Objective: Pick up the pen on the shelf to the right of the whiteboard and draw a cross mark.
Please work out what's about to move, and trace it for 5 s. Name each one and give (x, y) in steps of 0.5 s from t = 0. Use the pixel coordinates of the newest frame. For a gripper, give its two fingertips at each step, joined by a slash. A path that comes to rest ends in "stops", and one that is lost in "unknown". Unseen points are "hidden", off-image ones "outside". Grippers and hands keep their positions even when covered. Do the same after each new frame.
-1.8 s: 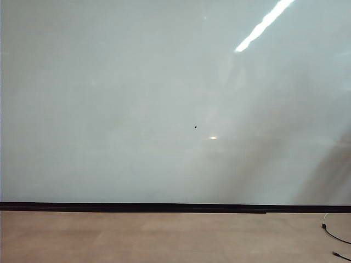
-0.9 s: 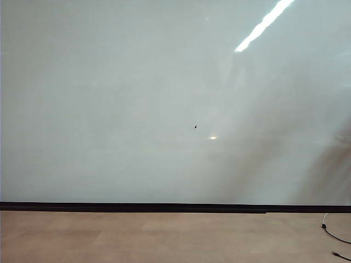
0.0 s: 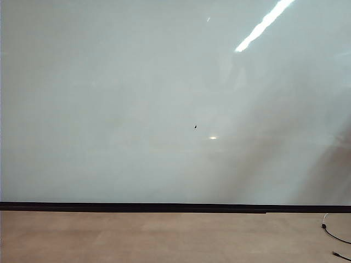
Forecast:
white marker pen with black tip: hidden hidden hidden hidden hidden hidden hidden hidden hidden (300, 98) (258, 92)
robot's right gripper: outside outside outside outside outside outside outside outside outside (312, 91)/(316, 92) (263, 84)/(266, 85)

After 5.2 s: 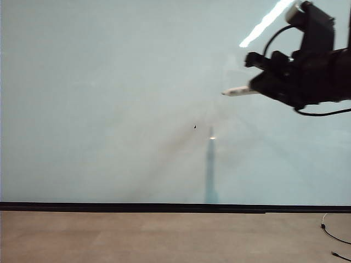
white marker pen with black tip: (245, 90) (229, 88) (221, 87) (225, 88) (226, 90) (230, 96) (246, 110) (256, 117) (236, 115) (224, 113) (223, 112)
robot's right gripper: (252, 84)/(255, 86) (224, 87)/(227, 88) (225, 82)/(228, 84) (231, 83)/(233, 85) (232, 86)/(235, 88) (234, 88)/(237, 89) (252, 103)/(255, 105) (266, 113)/(270, 115) (239, 111)/(243, 112) (221, 108)/(224, 107) (228, 103)/(231, 102)

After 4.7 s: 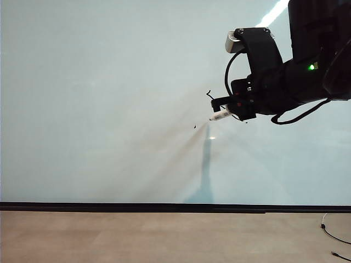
white marker pen with black tip: (225, 113) (222, 111) (228, 102) (237, 91) (246, 75) (255, 64) (280, 61) (319, 73) (338, 90) (347, 95) hidden
robot's right gripper: (227, 106)/(230, 106) (226, 102)/(229, 102) (230, 94)/(233, 93) (240, 79)/(244, 78) (250, 61)/(254, 60) (258, 49)/(261, 48) (293, 40)/(297, 39) (333, 53)/(338, 52) outside outside outside

